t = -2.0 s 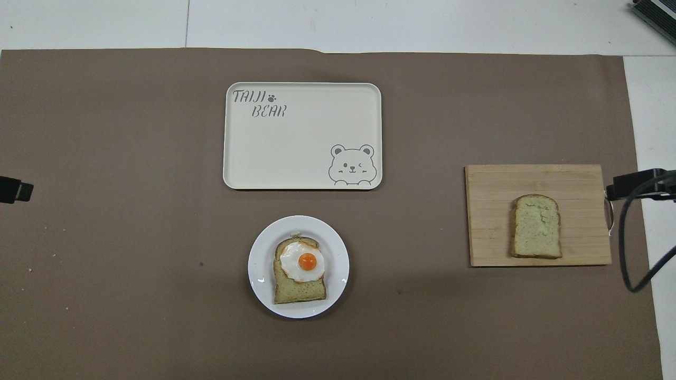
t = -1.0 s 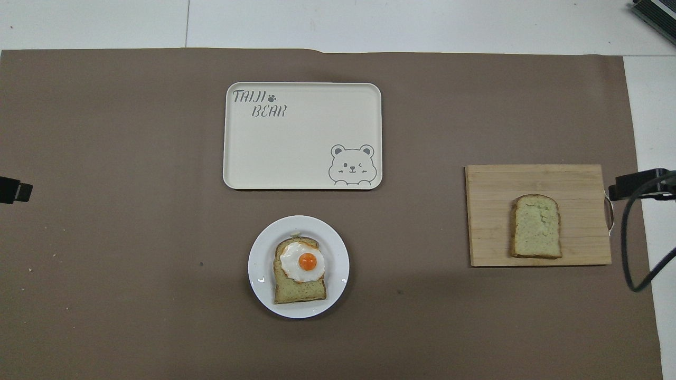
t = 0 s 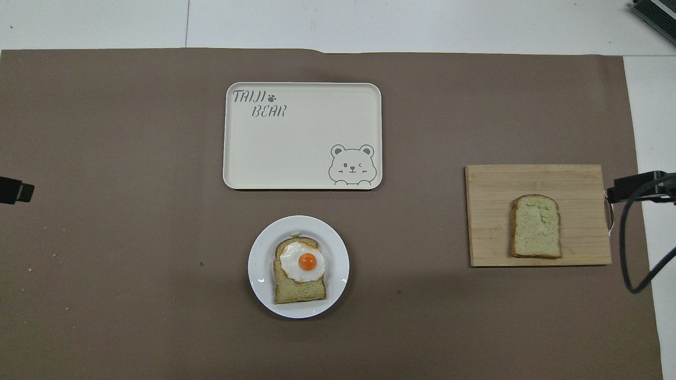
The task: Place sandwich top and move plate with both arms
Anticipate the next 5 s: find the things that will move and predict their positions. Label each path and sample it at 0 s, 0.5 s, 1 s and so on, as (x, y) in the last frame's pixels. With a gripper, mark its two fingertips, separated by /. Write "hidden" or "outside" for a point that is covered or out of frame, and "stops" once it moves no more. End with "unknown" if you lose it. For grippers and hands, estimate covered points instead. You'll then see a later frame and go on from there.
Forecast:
robot's right gripper: (674, 197)/(613, 195) (674, 198)/(613, 196) outside/(618, 197) outside/(621, 198) outside/(618, 195) (666, 194)/(610, 194) (651, 196)/(598, 196) (619, 194)/(574, 193) (592, 193)/(552, 191) (580, 207)/(544, 204) (570, 211)/(536, 209)

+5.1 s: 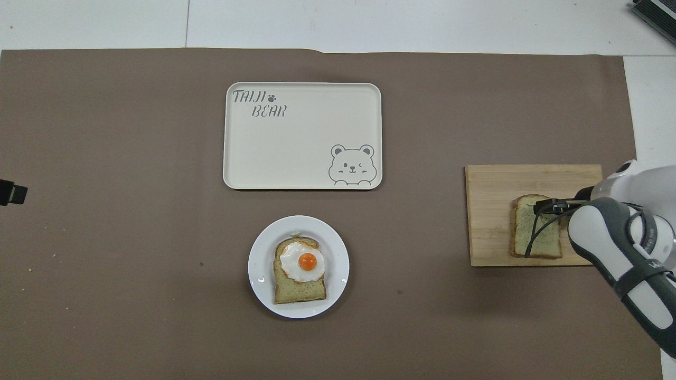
plain bread slice: (536, 226) (538, 226) (538, 226) (539, 225) (536, 231) (516, 240) (459, 245) (394, 250) (322, 253) (291, 273) (297, 264)
robot's right gripper: (568, 211)/(536, 209) (552, 208)/(540, 208) (549, 208)/(545, 208) (551, 208)/(547, 208) (560, 211)/(556, 212) (532, 215)/(528, 216) (469, 223)/(465, 223) (405, 227)/(400, 227) (337, 232)/(332, 232) (307, 252)/(302, 252) (315, 243)/(310, 243)

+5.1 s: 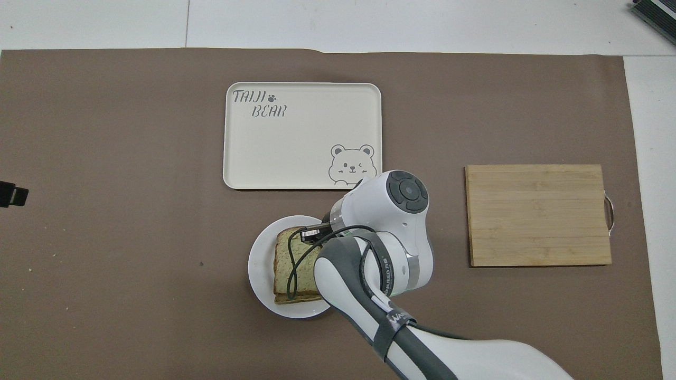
robot's left gripper: (19, 196)/outside (19, 197)/outside (17, 203)/outside (12, 205)/outside (18, 210)/outside (78, 215)/(34, 210) (138, 218)/(108, 218) (179, 228)/(158, 228) (210, 246)/(192, 241) (242, 251)/(225, 248) (253, 259)/(238, 258)
robot's right gripper: (317, 240)/(312, 241) (325, 230)/(305, 233) (357, 202)/(321, 212) (413, 184)/(374, 193) (464, 184)/(422, 192) (533, 166)/(487, 168) (585, 176)/(533, 175) (650, 182)/(591, 177) (673, 189)/(610, 186) (671, 205)/(608, 203) (670, 212)/(608, 210)

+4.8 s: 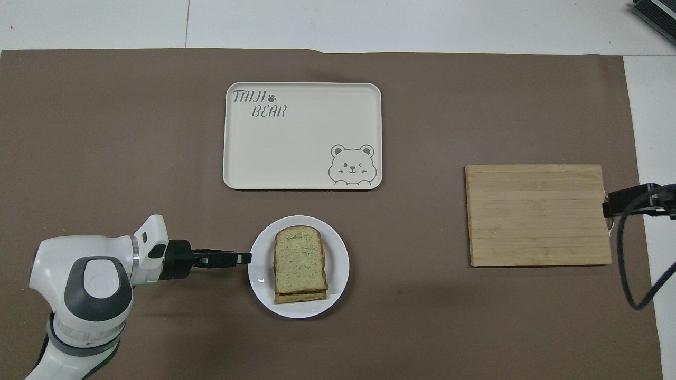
plain bread slice: (300, 260) (300, 260) (304, 261) (305, 260) (298, 251) (291, 212) (292, 159) (298, 125) (306, 117) (310, 127) (311, 132)
round white plate: (299, 266) (299, 266) (302, 267) (303, 268) (296, 257) (290, 220) (291, 167) (297, 132) (303, 125) (308, 135) (309, 139)
bread slice with egg topping: (300, 271) (300, 271) (304, 272) (305, 272) (298, 263) (293, 225) (294, 171) (301, 138) (307, 131) (310, 139) (312, 144)
robot's left gripper: (249, 256)/(233, 254) (261, 263)/(249, 262) (258, 267)/(257, 267) (258, 267)/(257, 267) (249, 259)/(248, 259) (241, 220)/(240, 220) (242, 171)/(241, 171) (253, 138)/(253, 138) (260, 133)/(259, 133) (267, 142)/(266, 142) (268, 141)/(259, 146)

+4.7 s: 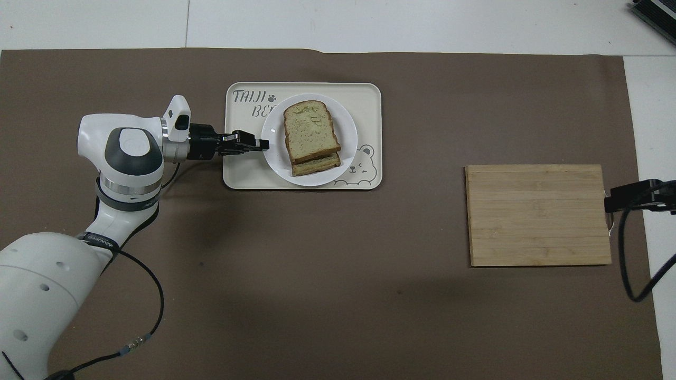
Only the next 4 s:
robot's left gripper: (268, 143)/(265, 145) (263, 140)/(245, 147) (234, 134)/(206, 134) (160, 127)/(120, 117) (66, 151)/(12, 136) (10, 195)/outside outside (37, 209)/outside (41, 219)/outside

